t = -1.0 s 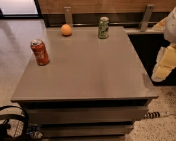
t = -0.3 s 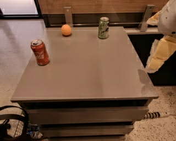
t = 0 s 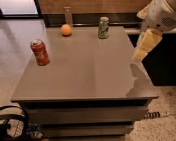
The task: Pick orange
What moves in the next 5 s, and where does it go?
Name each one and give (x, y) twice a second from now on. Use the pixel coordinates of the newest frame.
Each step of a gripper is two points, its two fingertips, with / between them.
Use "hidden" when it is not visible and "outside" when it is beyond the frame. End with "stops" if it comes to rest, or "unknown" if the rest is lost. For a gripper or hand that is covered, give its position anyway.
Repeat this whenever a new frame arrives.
robot gripper: (136, 60)/(137, 15) (112, 51)/(126, 12) (95, 48)/(118, 15) (93, 44)/(117, 13) (87, 40)/(109, 12) (78, 34)/(97, 13) (73, 32)/(91, 14) (70, 32)/(88, 15) (68, 33)/(86, 16) (63, 33)/(80, 17) (61, 34)/(77, 18)

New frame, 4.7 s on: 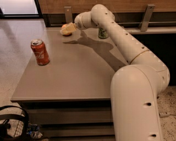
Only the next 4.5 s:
orange: (66, 30) (66, 30) (66, 30) (66, 30) (65, 30) (64, 30) (64, 30) (64, 30) (68, 27) (71, 24)
robot gripper: (62, 33)/(78, 17) (60, 34)/(77, 19) (59, 36)/(75, 20) (59, 37)/(74, 22) (59, 36)/(71, 24) (59, 34)/(68, 26) (60, 34)/(67, 27) (60, 34)/(67, 27) (64, 32)/(71, 25) (67, 29)/(75, 21)

